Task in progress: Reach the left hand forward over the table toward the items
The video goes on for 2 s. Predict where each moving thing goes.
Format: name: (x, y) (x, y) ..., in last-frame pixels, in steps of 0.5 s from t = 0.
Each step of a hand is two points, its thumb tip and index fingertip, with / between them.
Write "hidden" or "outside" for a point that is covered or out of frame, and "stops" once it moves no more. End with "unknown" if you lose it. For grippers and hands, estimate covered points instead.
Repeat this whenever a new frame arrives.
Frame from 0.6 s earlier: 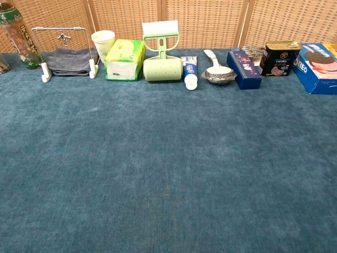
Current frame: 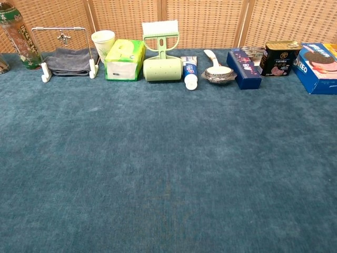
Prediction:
robot hand: outside outside outside (96, 137)/(104, 144) (162, 167)/(168, 176)

